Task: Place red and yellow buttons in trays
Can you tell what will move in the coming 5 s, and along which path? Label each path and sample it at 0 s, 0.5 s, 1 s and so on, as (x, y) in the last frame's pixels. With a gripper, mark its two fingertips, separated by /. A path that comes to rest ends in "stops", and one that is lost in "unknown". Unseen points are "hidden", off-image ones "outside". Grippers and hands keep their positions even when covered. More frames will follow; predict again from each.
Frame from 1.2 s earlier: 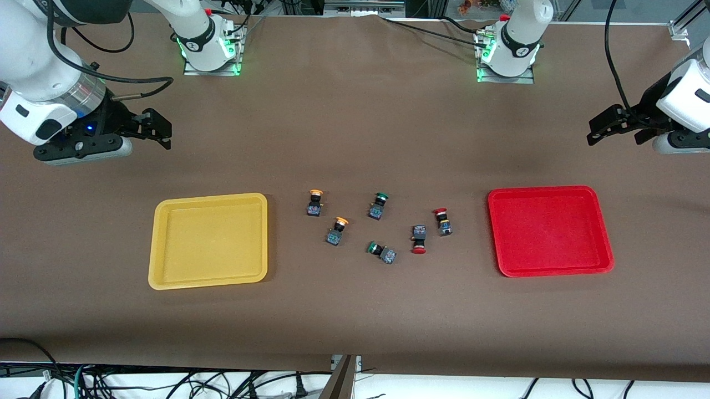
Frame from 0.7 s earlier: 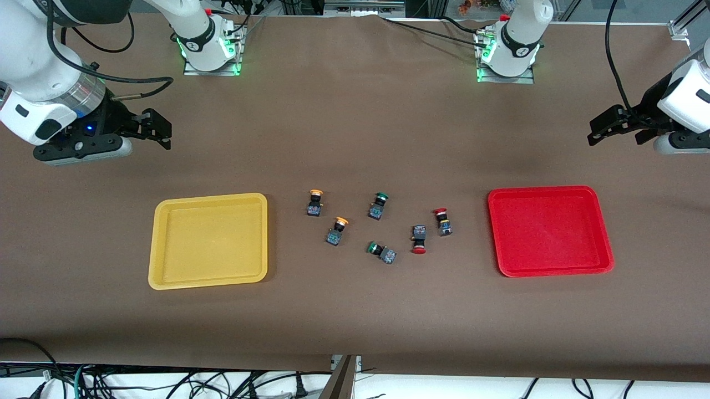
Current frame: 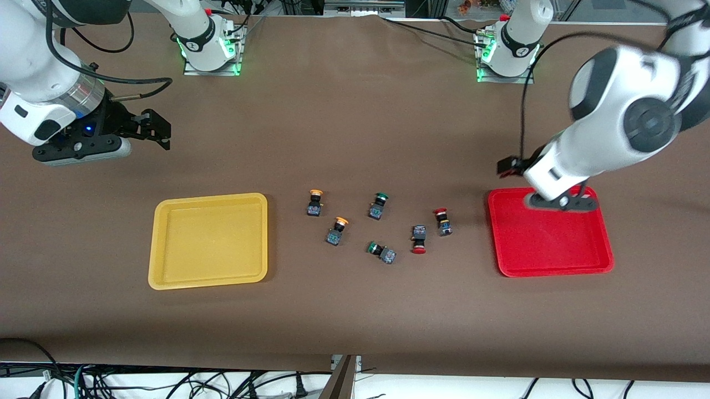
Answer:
yellow-capped button: (315, 203) (315, 203) (315, 203) (315, 203) (315, 203) (315, 203) (300, 209) (258, 225) (230, 236) hidden (230, 236)
red-capped button: (418, 239) (418, 239) hidden hidden hidden hidden hidden hidden hidden (519, 219) (519, 219)
robot's left gripper: (501, 175)/(538, 178) (428, 220)/(462, 225) (413, 232)/(444, 240) (399, 233)/(427, 240) (412, 231)/(425, 234) (486, 202)/(502, 202) (518, 212)/(532, 213) (511, 215)/(531, 218) (487, 204)/(521, 211) (429, 224)/(459, 227) (432, 224)/(454, 225)
robot's right gripper: (122, 153)/(166, 147) (128, 156)/(172, 148) (170, 175)/(209, 165) (249, 184)/(283, 179) (296, 198)/(325, 199) (303, 204)/(329, 205) (302, 210)/(314, 211) (226, 235)/(239, 232) (224, 238)/(253, 233) (295, 218)/(324, 225) (327, 220)/(351, 229)

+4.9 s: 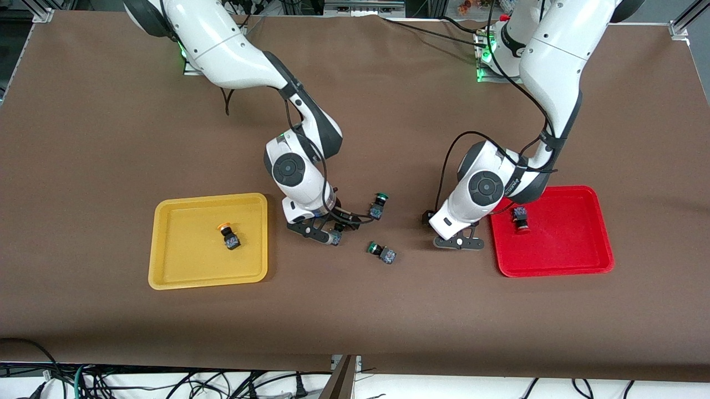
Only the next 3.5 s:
yellow-capped button: (336, 231) (334, 231) (296, 232) (258, 232) (247, 233) stops
robot's left gripper: (429, 224)/(457, 226) (444, 218)/(454, 219) (542, 200)/(555, 201) (579, 222)/(591, 223) (562, 228)/(585, 231) (587, 187)/(629, 193) (626, 152)/(677, 154) (609, 139)/(656, 141)
robot's right gripper: (328, 217)/(354, 227) (327, 227)/(343, 233) (289, 230)/(300, 232) (237, 232)/(249, 233) (226, 226)/(257, 226) (174, 187)/(211, 185) (142, 153)/(182, 148) (138, 156)/(178, 150)

